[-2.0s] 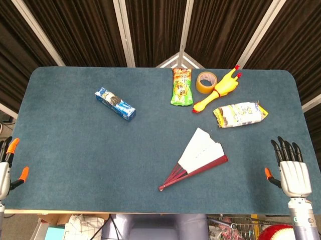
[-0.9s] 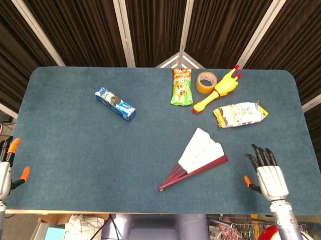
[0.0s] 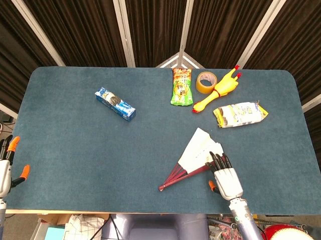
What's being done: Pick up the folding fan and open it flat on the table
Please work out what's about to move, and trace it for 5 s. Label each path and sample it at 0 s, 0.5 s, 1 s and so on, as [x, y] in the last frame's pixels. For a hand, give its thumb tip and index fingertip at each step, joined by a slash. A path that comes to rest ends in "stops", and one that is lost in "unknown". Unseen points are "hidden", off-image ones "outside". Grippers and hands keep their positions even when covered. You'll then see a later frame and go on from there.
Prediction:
white folding fan with red ribs: [198, 157] [198, 157] [198, 157] [198, 157] [199, 156] [201, 155] [202, 152] [193, 142] [175, 133] [147, 139] [123, 154]
left robot hand: [28, 166]/[19, 137] [28, 164]/[18, 136] [29, 164]/[20, 136] [30, 164]/[21, 136] [32, 164]/[23, 136] [33, 164]/[24, 136] [34, 164]/[26, 136] [44, 164]/[36, 135] [61, 165]/[52, 133] [68, 162]/[60, 128] [81, 164]/[82, 127]
right robot hand: [210, 181]/[206, 164] [206, 178]/[202, 161] [201, 176]/[199, 164] [196, 175]/[195, 166] [195, 173]/[195, 165] [198, 172]/[198, 164] [199, 165]/[200, 157] [193, 149]/[193, 143] [174, 139]/[175, 131] [145, 147]/[144, 139] [122, 162]/[121, 154]

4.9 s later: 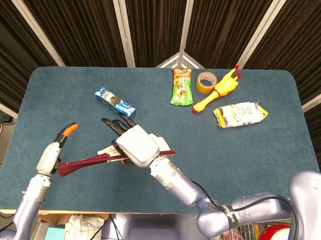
white folding fan with red ribs: [124, 154] [121, 156] [123, 157] [124, 156] [122, 155] [136, 142] [148, 130] [161, 118] [176, 115] [188, 115] [195, 118]
left robot hand: [75, 163]/[77, 125] [106, 166]/[103, 133] [119, 164]/[116, 134] [128, 164]/[122, 142] [126, 160]/[124, 145] [114, 149]/[111, 140] [101, 142]/[99, 131] [93, 138]/[94, 127] [90, 134]/[91, 125] [87, 132]/[87, 117] [83, 138]/[78, 112]
right robot hand: [123, 161]/[121, 154] [120, 164]/[119, 157] [123, 164]/[122, 157] [126, 164]/[124, 157] [131, 159]/[131, 151] [147, 146]/[150, 140] [171, 134]/[174, 127] [193, 131]/[194, 124] [204, 131]/[205, 124] [214, 133]/[215, 126] [223, 139]/[223, 132]

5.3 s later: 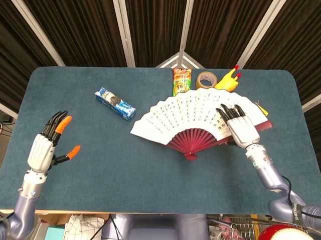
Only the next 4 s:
white folding fan with red ribs: [198, 119] [213, 128] [220, 132] [219, 135] [212, 138] [221, 138] [220, 151] [216, 160] [215, 163]
left robot hand: [79, 146]/[70, 117] [68, 152]/[56, 123] [67, 154]/[57, 124] [69, 155]/[59, 125] [68, 155]/[57, 126] [67, 156]/[57, 127] [66, 156]/[56, 126] [65, 155]/[54, 125] [55, 158]/[45, 129]
right robot hand: [226, 143]/[226, 135] [244, 151]/[242, 143] [250, 155]/[248, 147] [246, 156]/[243, 148] [237, 158]/[235, 148] [247, 161]/[245, 145] [252, 177]/[242, 153] [252, 169]/[242, 140] [258, 154]/[257, 122]

